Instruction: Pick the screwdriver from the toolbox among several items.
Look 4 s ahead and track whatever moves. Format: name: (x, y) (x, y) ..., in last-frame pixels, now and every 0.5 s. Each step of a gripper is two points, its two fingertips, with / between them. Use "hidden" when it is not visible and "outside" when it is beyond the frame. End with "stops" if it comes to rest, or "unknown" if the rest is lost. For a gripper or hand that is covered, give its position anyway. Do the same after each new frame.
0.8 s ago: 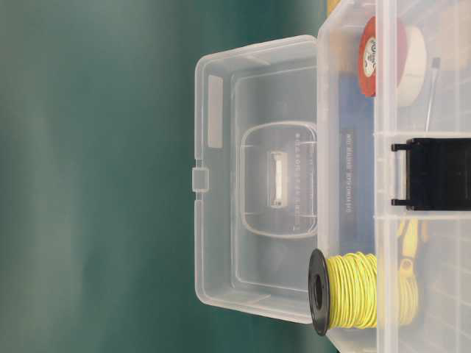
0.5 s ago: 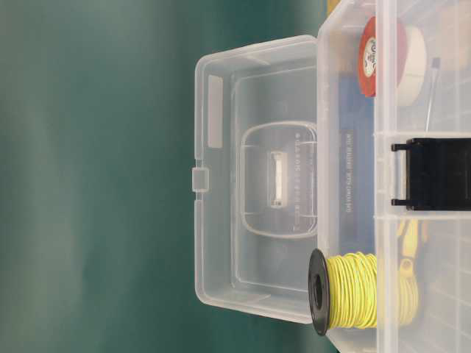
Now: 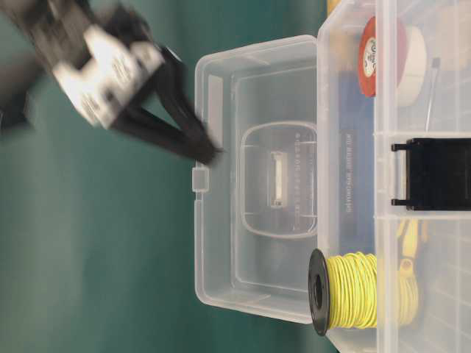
yellow and black screwdriver: (419, 190) (396, 187) (373, 184) (350, 182) (407, 224) hidden hidden hidden hidden
black robot gripper: (218, 152)/(211, 162) (264, 165)/(258, 178) (309, 178)/(305, 195) (355, 192)/(351, 212) (422, 256)/(418, 276) outside outside outside outside

